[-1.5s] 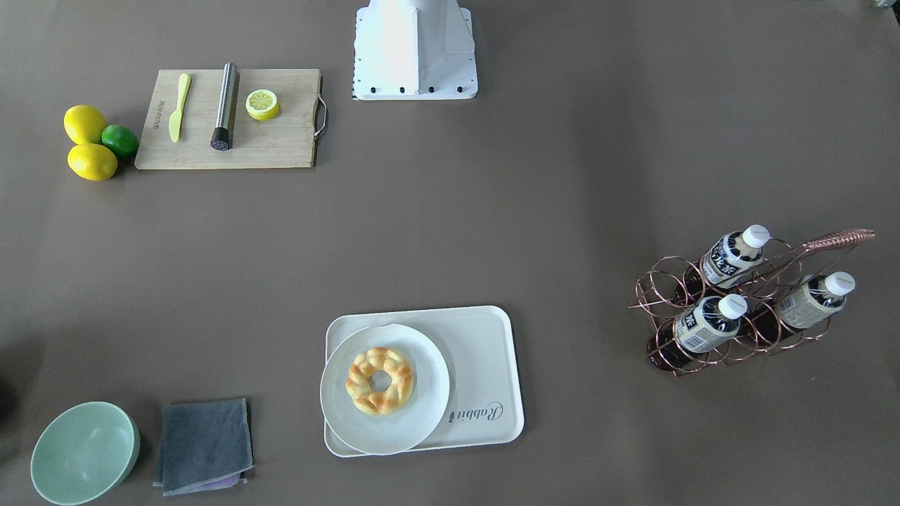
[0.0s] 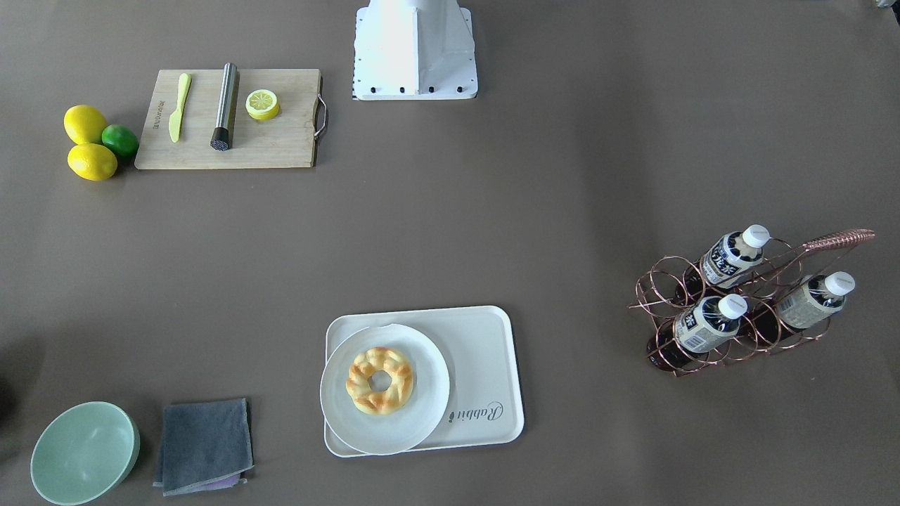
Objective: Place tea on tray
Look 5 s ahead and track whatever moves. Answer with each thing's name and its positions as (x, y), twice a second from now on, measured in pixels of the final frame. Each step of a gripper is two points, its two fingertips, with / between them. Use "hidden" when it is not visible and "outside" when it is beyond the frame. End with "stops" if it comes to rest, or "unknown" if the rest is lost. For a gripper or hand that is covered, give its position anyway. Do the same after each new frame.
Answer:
robot's left gripper: outside outside outside outside outside outside (894, 147)/(841, 137) (816, 183)/(763, 175) (785, 202)/(730, 194) (779, 226)/(724, 217) (780, 235)/(725, 227)

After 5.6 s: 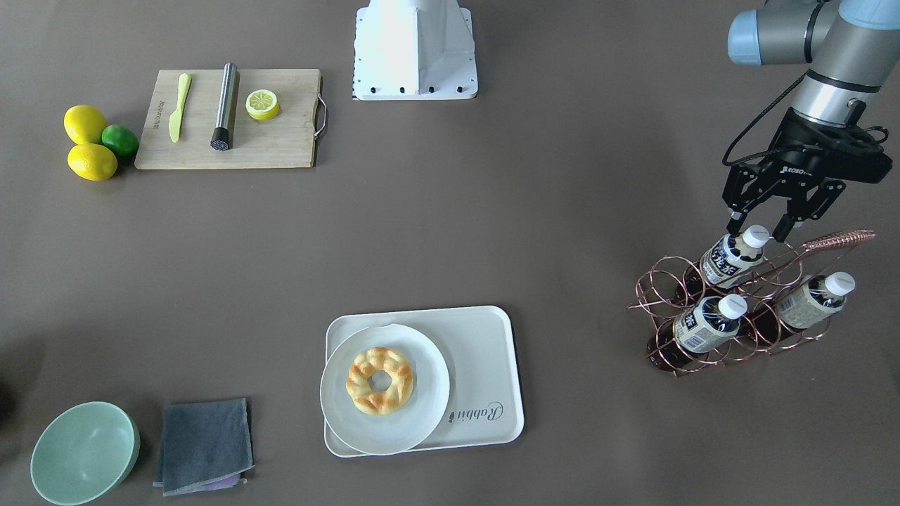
dark tea bottle with white cap: (720, 264) (729, 262) (737, 261) (762, 238) (730, 205) (635, 175) (532, 164) (429, 165) (421, 172) (414, 179) (415, 180)
robot's left gripper: (776, 239)/(732, 232) (766, 242)/(737, 238) (776, 244)/(754, 242) (820, 219)/(798, 215) (843, 156)/(822, 151) (729, 137)/(707, 132) (536, 111)/(512, 109) (441, 132)/(419, 131) (422, 149)/(402, 148) (423, 151)/(402, 151) (428, 154)/(406, 153)

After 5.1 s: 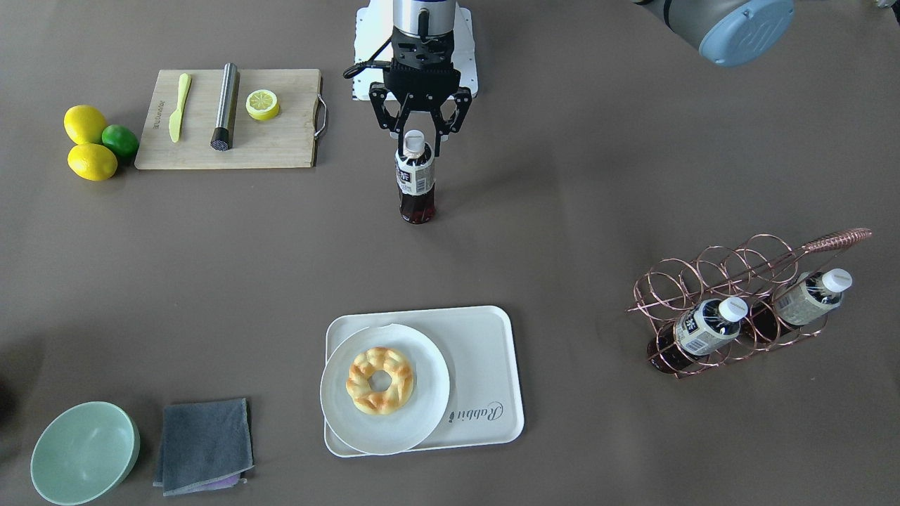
robot's left gripper: (433, 153)/(403, 152) (465, 142)/(407, 138) (539, 148)/(475, 143) (619, 164)/(552, 159) (672, 174)/(606, 168) (719, 182)/(652, 175) (734, 183)/(670, 172) stops
robot's right gripper: outside outside outside (178, 132)/(118, 143) (311, 129)/(251, 140) (396, 142)/(341, 148) (420, 139)/(367, 143) (433, 137)/(385, 138) (439, 139)/(394, 141) (434, 146)/(397, 147) (427, 153)/(407, 153)

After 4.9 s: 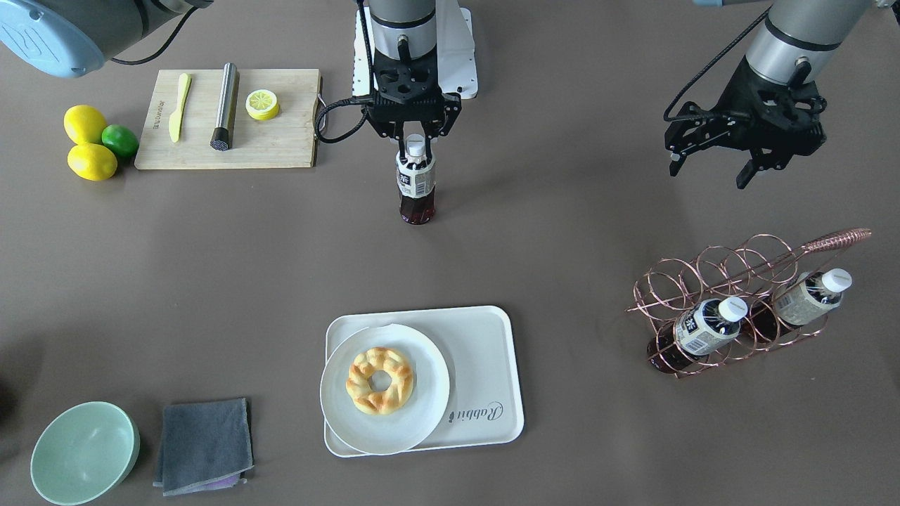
dark tea bottle with white cap: (415, 180) (420, 193) (444, 257) (469, 325) (481, 358) stops
robot's left gripper: (737, 184)/(675, 172) (739, 186)/(677, 174) (812, 173)/(748, 159) outside/(862, 145) outside/(899, 138) outside/(899, 139) outside/(899, 140) outside/(899, 144) outside/(899, 148) stops
robot's right gripper: (428, 152)/(405, 153) (428, 162)/(407, 163) (464, 222)/(440, 222) (495, 315)/(470, 313) (501, 344)/(476, 342) (502, 342)/(478, 341) (504, 342)/(476, 341) (525, 333)/(456, 330) (360, 324)/(275, 324) (110, 320)/(29, 333) outside

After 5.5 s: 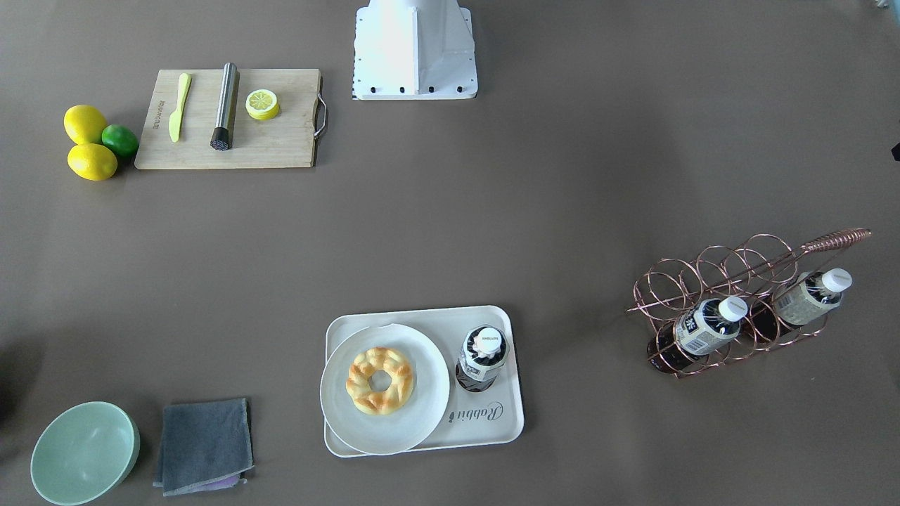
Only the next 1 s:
robot's left gripper: outside/(898, 156) outside outside

